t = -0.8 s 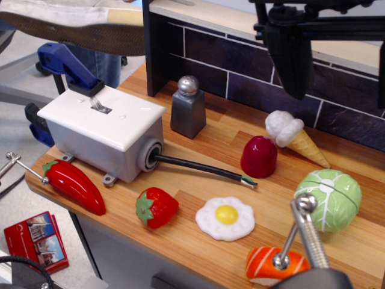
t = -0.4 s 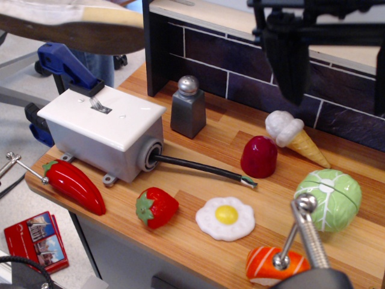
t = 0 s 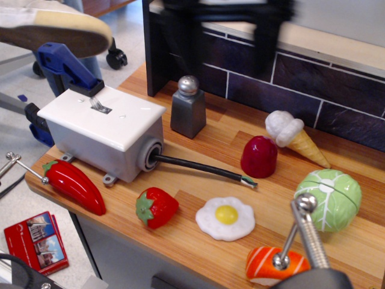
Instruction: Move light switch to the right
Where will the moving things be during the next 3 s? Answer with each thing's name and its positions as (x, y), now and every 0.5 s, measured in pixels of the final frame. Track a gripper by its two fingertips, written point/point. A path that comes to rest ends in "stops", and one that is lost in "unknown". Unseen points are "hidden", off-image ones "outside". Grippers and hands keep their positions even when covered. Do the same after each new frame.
black robot gripper: (190, 70)/(261, 74) (146, 72)/(205, 77) (101, 73)/(148, 79) (82, 80)/(123, 88) (80, 90)/(119, 100) (78, 100)/(114, 112) (76, 107)/(111, 120)

